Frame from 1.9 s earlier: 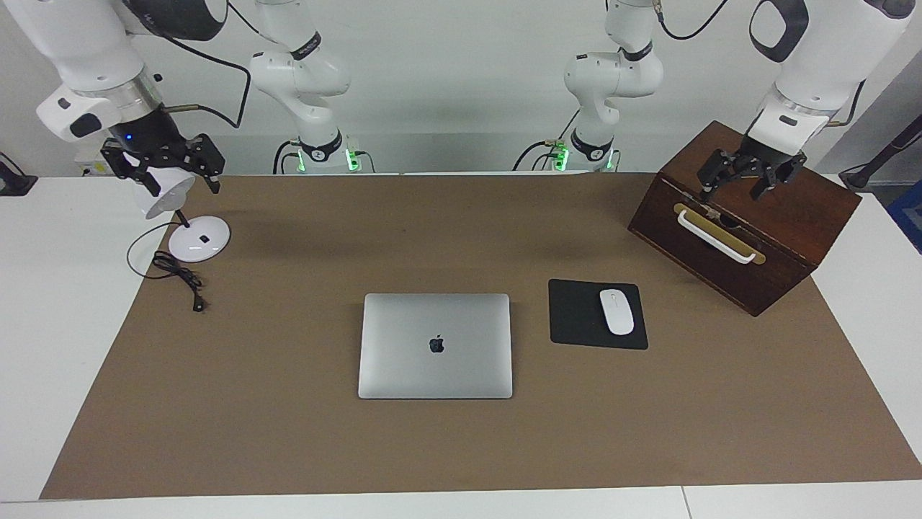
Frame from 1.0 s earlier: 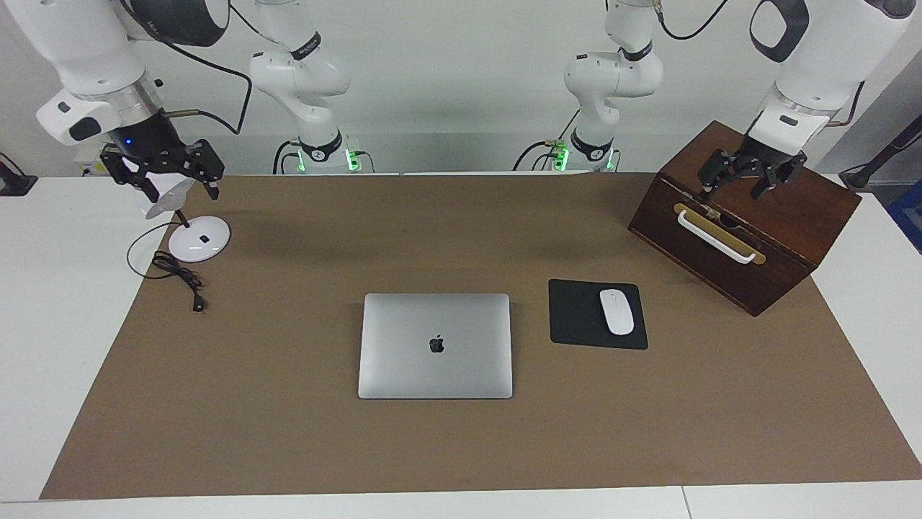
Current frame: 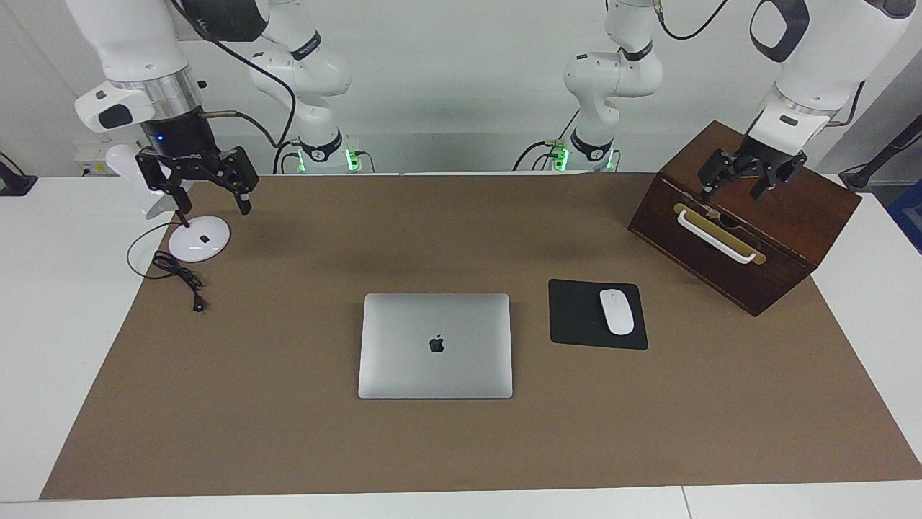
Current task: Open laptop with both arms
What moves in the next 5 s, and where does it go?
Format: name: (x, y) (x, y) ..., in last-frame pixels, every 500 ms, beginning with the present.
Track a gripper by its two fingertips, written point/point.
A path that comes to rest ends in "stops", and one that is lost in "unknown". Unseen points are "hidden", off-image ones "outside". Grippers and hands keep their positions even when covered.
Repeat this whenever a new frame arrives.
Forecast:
robot's left gripper: (707, 198)/(753, 195) (705, 197)/(751, 195) (705, 197)/(752, 195) (702, 197)/(749, 195) (713, 212)/(731, 210) (728, 223)/(729, 223) (683, 253)/(683, 253) (597, 256)/(598, 257) (548, 259)/(548, 260) (518, 274)/(518, 274) (502, 278)/(503, 278)
robot's right gripper: (189, 211)/(244, 211) (196, 210)/(250, 211) (208, 209)/(259, 211) (302, 205)/(337, 208) (387, 216)/(405, 217) (413, 242)/(425, 242) (425, 258)/(436, 259) (451, 249)/(459, 250) (443, 240)/(450, 243) (438, 242)/(444, 246) (435, 254)/(439, 258)

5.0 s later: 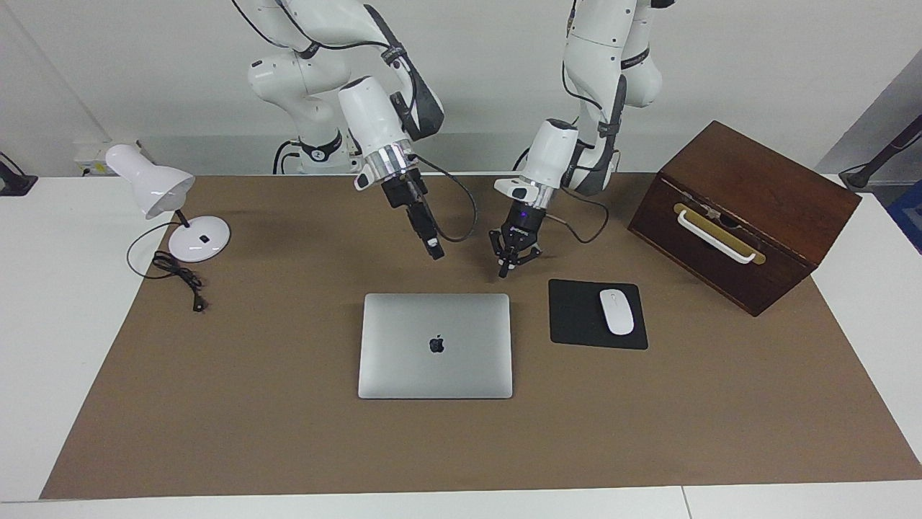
robot's left gripper: (502, 278)/(502, 278) (495, 288)/(495, 288) (494, 296)/(494, 296) (498, 303)/(498, 304) (501, 311)/(502, 311) stops
robot's right gripper: (435, 254)/(439, 258) (432, 262)/(437, 266) (431, 269)/(436, 275) (430, 276)/(435, 285) (429, 286)/(432, 296) (426, 295)/(430, 305) (435, 296)/(439, 305) (447, 288)/(452, 297) (436, 294)/(439, 303) (438, 303)/(441, 313) (445, 308)/(451, 322)

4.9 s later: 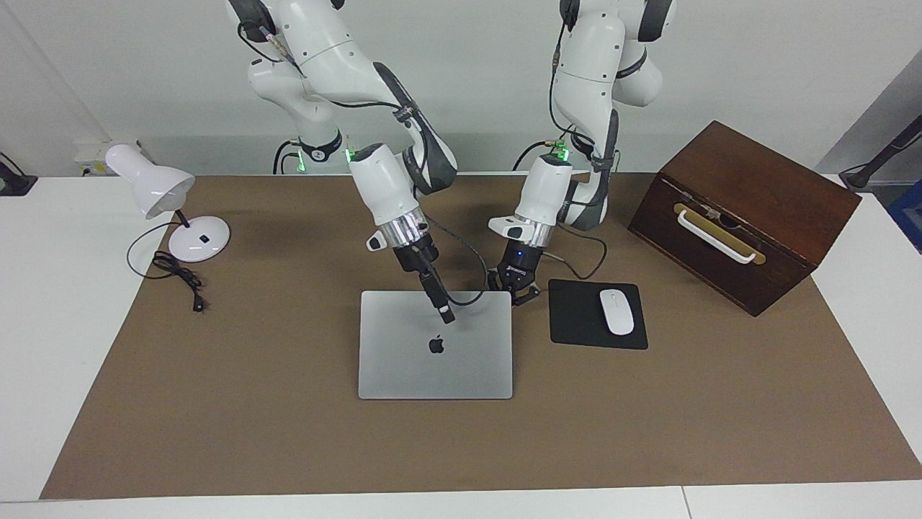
robot's left gripper: (501, 319)/(501, 319) (501, 319)/(501, 319) (501, 319)/(501, 319) (501, 319)/(501, 319) (501, 319)/(501, 319) (501, 319)/(501, 319) (501, 319)/(501, 319) (501, 319)/(501, 319) (504, 320)/(504, 320) (519, 309)/(520, 309) (556, 291)/(566, 293)
robot's right gripper: (444, 307)/(450, 321) (446, 312)/(452, 330) (440, 322)/(446, 341) (441, 331)/(448, 353) (437, 344)/(444, 368) (431, 358)/(437, 384) (432, 360)/(438, 386) (435, 341)/(445, 368) (379, 266)/(398, 286) (262, 203)/(312, 203) (157, 170)/(223, 163)

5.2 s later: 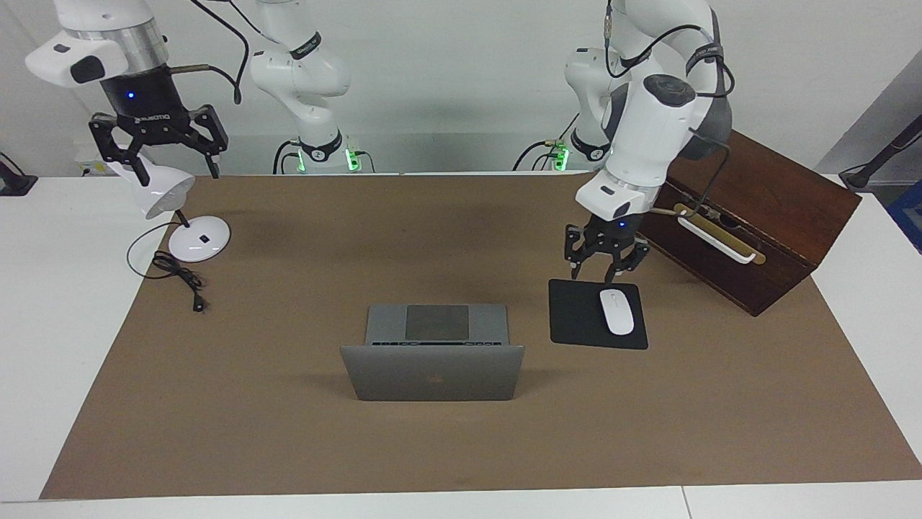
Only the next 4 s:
robot's left gripper: (576, 278)/(604, 283) (659, 236)/(707, 236) (702, 212)/(746, 209) (712, 206)/(755, 201) (720, 202)/(764, 196) (718, 203)/(761, 197) (719, 201)/(762, 195) (716, 194)/(759, 188) (716, 192)/(759, 186)
robot's right gripper: (149, 182)/(213, 175) (171, 191)/(229, 190) (170, 189)/(226, 189) (164, 189)/(220, 190) (161, 196)/(216, 197) (164, 207)/(219, 208) stops

